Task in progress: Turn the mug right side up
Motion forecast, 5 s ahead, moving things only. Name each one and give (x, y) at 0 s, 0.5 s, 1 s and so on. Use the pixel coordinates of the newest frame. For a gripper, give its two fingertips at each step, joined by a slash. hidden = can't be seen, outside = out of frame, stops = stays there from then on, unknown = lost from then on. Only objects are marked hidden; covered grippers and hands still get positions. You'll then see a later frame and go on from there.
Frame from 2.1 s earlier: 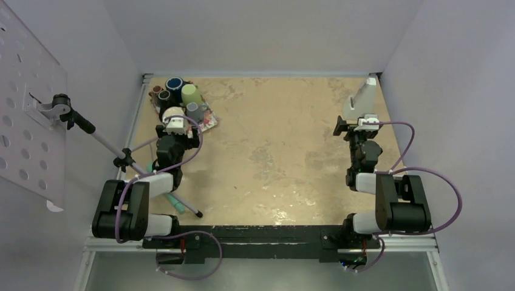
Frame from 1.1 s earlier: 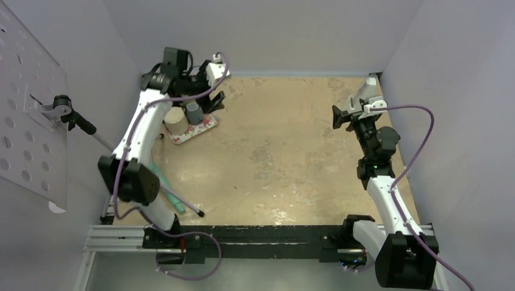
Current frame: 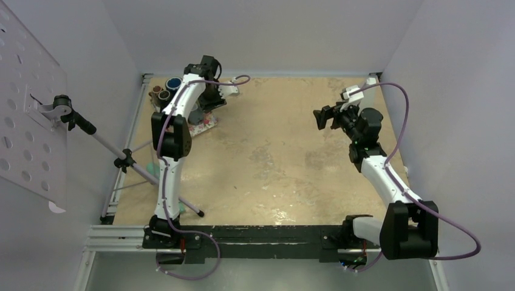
small grey mug: (196, 114) (196, 114) (202, 113) (225, 96) (236, 96) (256, 98) (343, 118) (357, 138) stops
robot's left gripper: (204, 102)/(208, 113) (204, 108)/(205, 111) (212, 107)/(213, 109) (232, 83)/(234, 83) (243, 83)/(244, 82) (234, 82)/(249, 83) (191, 87)/(212, 96) (167, 104)/(189, 111) (161, 111)/(183, 115) (172, 117)/(190, 120) (176, 118)/(190, 127)
robot's right gripper: (314, 111)/(336, 103) (312, 109)/(333, 100) (309, 105)/(331, 97) (251, 111)/(264, 107) (240, 98)/(244, 96) (247, 94)/(248, 94) (336, 119)/(339, 120) (350, 140)/(352, 140) (342, 133)/(364, 137) (341, 125)/(364, 129) (339, 125)/(362, 128)

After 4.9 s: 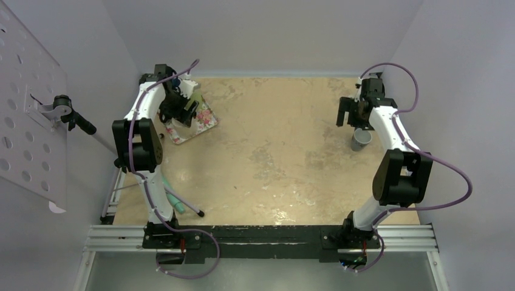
cream mug: (182, 125) (184, 124) (185, 121) (186, 121) (187, 121) (194, 112) (214, 96) (227, 94) (263, 104) (332, 129) (332, 130)
robot's left gripper: (176, 118)/(191, 127) (181, 113)/(190, 128) (188, 106)/(197, 121) (201, 106)/(206, 120) (198, 117)/(198, 119) (203, 104)/(205, 106) (221, 77)/(222, 78) (231, 79)/(233, 80) (213, 77)/(231, 81) (185, 85)/(208, 94) (182, 95)/(203, 103)
robot's right gripper: (339, 125)/(362, 128) (336, 124)/(359, 127) (336, 123)/(360, 125) (336, 122)/(359, 124) (332, 123)/(355, 123) (307, 120)/(329, 116) (238, 104)/(252, 96) (228, 102)/(231, 99) (263, 101)/(263, 101) (320, 132)/(320, 132) (319, 132)/(327, 131)

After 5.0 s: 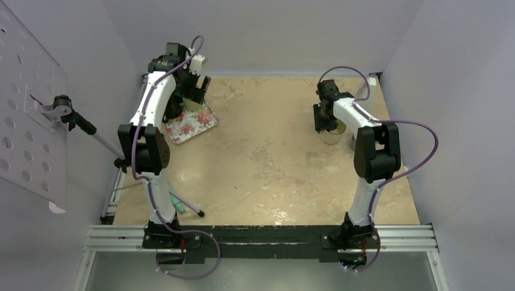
light green mug: (192, 96) (192, 99) (192, 100) (189, 119) (188, 122) (188, 122) (186, 121) (190, 118) (209, 96) (227, 94) (239, 94)
robot's left gripper: (182, 96)/(202, 103) (183, 85)/(202, 93) (186, 89)/(201, 95) (187, 108)/(197, 118) (188, 108)/(198, 122) (199, 98)/(206, 111) (196, 114)/(197, 115) (200, 108)/(201, 109) (211, 80)/(213, 81) (228, 78)/(230, 78) (226, 78)/(241, 80)
robot's right gripper: (320, 132)/(327, 131) (319, 127)/(331, 126) (320, 125)/(332, 124) (322, 119)/(335, 118) (321, 122)/(333, 121) (320, 122)/(333, 121) (320, 123)/(333, 121) (317, 116)/(331, 114) (250, 104)/(265, 99) (233, 101)/(240, 99) (239, 97)/(240, 97)

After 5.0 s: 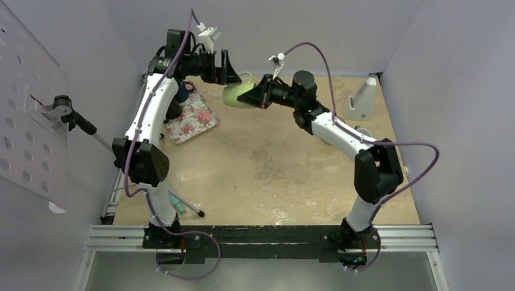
light green mug: (239, 94) (290, 123) (303, 140) (305, 144) stops
black mug: (170, 107) (170, 107) (170, 107) (170, 107) (170, 107) (173, 108) (175, 108) (180, 108) (192, 107) (208, 95) (225, 91)
robot's left gripper: (226, 78)/(240, 80) (195, 79)/(216, 87) (172, 87)/(194, 96) (158, 98)/(179, 104) (153, 106)/(165, 109) (166, 116)/(174, 119) (167, 115)/(176, 116) (172, 119)/(175, 120) (187, 119)/(190, 119) (205, 107)/(207, 107) (223, 109)/(225, 109)
robot's right gripper: (240, 97)/(240, 97) (288, 125)/(289, 125) (297, 148)/(298, 148) (293, 146)/(303, 143) (293, 135)/(304, 131) (294, 133)/(305, 130) (294, 128)/(305, 125) (295, 128)/(306, 125) (262, 105)/(280, 102) (237, 100)/(247, 99) (227, 99)/(231, 101)

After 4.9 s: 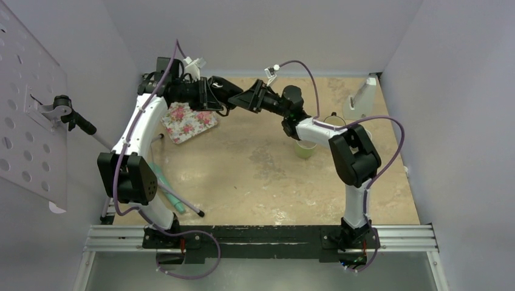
black mug: (224, 91) (239, 90) (274, 93) (312, 107) stops
dark blue mug: hidden hidden hidden hidden hidden (182, 91) (182, 91) (182, 95) (178, 106) (178, 111) (180, 112)
robot's left gripper: (221, 108)/(223, 107) (220, 111)/(229, 109) (201, 107)/(219, 111) (192, 110)/(212, 117) (190, 98)/(211, 104) (181, 71)/(194, 89) (177, 83)/(190, 97) (181, 89)/(193, 102) (178, 103)/(186, 115) (183, 94)/(191, 110) (184, 93)/(195, 109)
robot's right gripper: (228, 100)/(233, 103) (228, 97)/(228, 97) (286, 80)/(288, 80) (305, 109)/(306, 109) (302, 105)/(315, 102) (309, 98)/(324, 94) (308, 110)/(324, 106) (311, 110)/(327, 106) (312, 114)/(328, 111) stops

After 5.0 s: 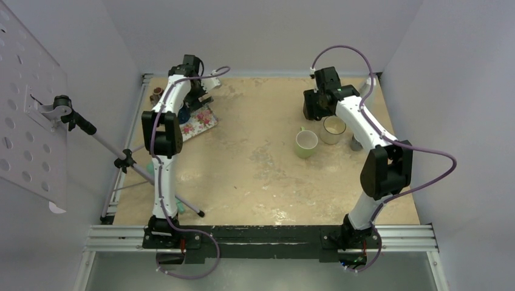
dark blue mug: (180, 113) (180, 113) (186, 117) (204, 103) (222, 95) (251, 93) hidden hidden (385, 152) stops
robot's left gripper: (184, 94)/(195, 111) (188, 104)/(190, 109) (193, 107)/(194, 109) (207, 88)/(209, 89) (223, 78)/(225, 78) (228, 76)/(239, 79) (189, 74)/(210, 80) (175, 84)/(197, 91) (168, 93)/(189, 100) (158, 92)/(179, 99) (160, 85)/(176, 97)
robot's right gripper: (312, 116)/(328, 113) (311, 119)/(327, 116) (313, 116)/(330, 113) (284, 96)/(305, 92) (235, 104)/(246, 100) (228, 101)/(229, 100) (334, 92)/(337, 92) (388, 133)/(391, 134) (380, 145)/(382, 146) (376, 144)/(383, 148) (378, 140)/(385, 144)

